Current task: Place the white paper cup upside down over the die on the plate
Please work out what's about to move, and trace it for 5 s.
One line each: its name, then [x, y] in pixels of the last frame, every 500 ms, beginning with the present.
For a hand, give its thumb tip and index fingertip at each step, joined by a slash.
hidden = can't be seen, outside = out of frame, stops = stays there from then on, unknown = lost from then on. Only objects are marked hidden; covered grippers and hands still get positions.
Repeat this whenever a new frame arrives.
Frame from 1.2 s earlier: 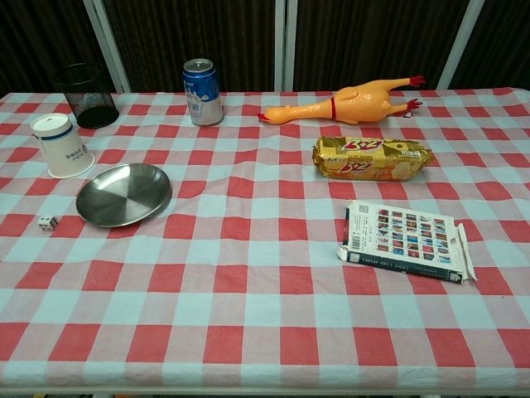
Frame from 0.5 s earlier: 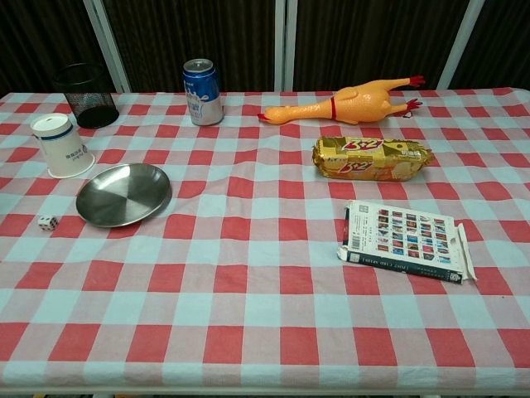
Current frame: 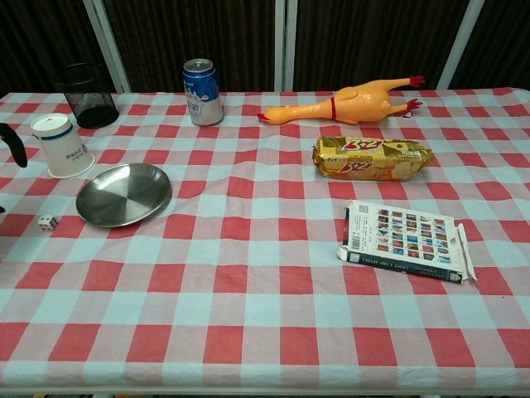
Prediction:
white die: [48, 222] [48, 222] [49, 221] [100, 182] [125, 193] [121, 192] [121, 192] [121, 192] [121, 192] hidden hidden
white paper cup: [63, 147] [63, 147] [63, 147] [63, 147] [63, 147] [63, 147] [63, 147] [62, 143] [78, 135] [97, 151] [110, 169]
left robot hand: [4, 210]/[24, 165] [45, 226]/[55, 202] [46, 227]/[49, 213] [98, 188]/[100, 172] [114, 184]/[131, 156] [22, 134]/[15, 117] [52, 146]/[49, 110] [65, 141]/[56, 112] [80, 132]/[65, 98] [99, 151]/[90, 115] [113, 171]/[109, 135]

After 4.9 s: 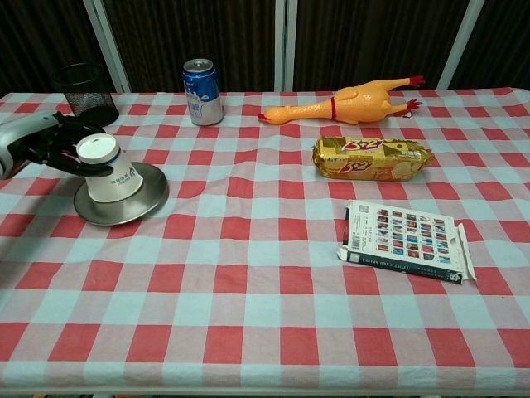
white paper cup: [108, 169] [117, 171] [122, 176] [123, 178] [115, 171] [110, 170] [128, 182] [125, 182] [118, 175] [120, 163] [90, 136]
left robot hand: [112, 171]/[107, 135] [119, 172]/[115, 136] [124, 177]/[121, 141] [126, 179]/[123, 143] [118, 172]/[113, 136] [114, 171]/[108, 135] [130, 185]/[128, 147] [128, 183]/[126, 146] [122, 176]/[117, 139] [123, 164]/[117, 127] [93, 133]/[82, 98]

